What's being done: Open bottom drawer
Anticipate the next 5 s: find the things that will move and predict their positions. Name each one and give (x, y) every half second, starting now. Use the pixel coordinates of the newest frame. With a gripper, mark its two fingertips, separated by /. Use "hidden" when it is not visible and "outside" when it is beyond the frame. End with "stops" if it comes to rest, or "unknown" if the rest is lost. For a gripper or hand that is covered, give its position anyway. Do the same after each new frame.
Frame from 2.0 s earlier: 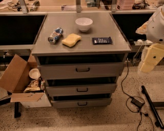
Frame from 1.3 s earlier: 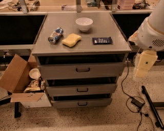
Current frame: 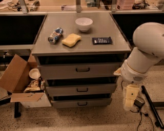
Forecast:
robot gripper with yellow fingers: (114, 74)/(127, 109) (111, 79)/(122, 112) (106, 86)/(117, 116) (105, 88)/(116, 117) (103, 92)/(113, 118) (102, 96)/(111, 121) (101, 99)/(109, 122) (101, 100)/(108, 123) (99, 103)/(105, 123) (100, 103)/(105, 123) (101, 101)/(105, 123)

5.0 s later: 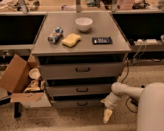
gray drawer with black handle: (82, 102) (82, 102) (82, 102) (82, 102) (82, 102) (82, 102) (82, 102) (82, 102) (82, 102) (82, 103) (82, 106)
robot gripper with yellow fingers: (101, 101)/(105, 123) (100, 100)/(105, 121) (99, 100)/(104, 121) (97, 100)/(103, 120) (96, 100)/(101, 120) (95, 99)/(100, 119) (95, 97)/(100, 117) (94, 96)/(100, 115) (93, 98)/(97, 112) (93, 101)/(95, 110) (94, 108)/(95, 112)

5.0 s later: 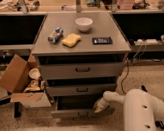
gray drawer with black handle: (82, 106) (82, 106) (82, 106) (82, 106) (82, 106) (82, 107) (82, 107) (83, 109) (83, 112) (83, 113) (83, 113)
robot gripper with yellow fingers: (94, 108)/(95, 112) (94, 108)/(95, 112) (94, 108)/(95, 112) (92, 104)/(95, 114) (92, 98)/(98, 119) (92, 103)/(96, 124) (91, 108)/(95, 128) (90, 112)/(92, 125) (90, 118)/(91, 122) (91, 120)/(91, 124) (91, 121)/(91, 125)

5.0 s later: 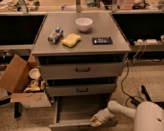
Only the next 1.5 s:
robot gripper with yellow fingers: (91, 121)/(91, 125) (90, 119)/(92, 128) (90, 115)/(93, 129) (90, 110)/(95, 130)

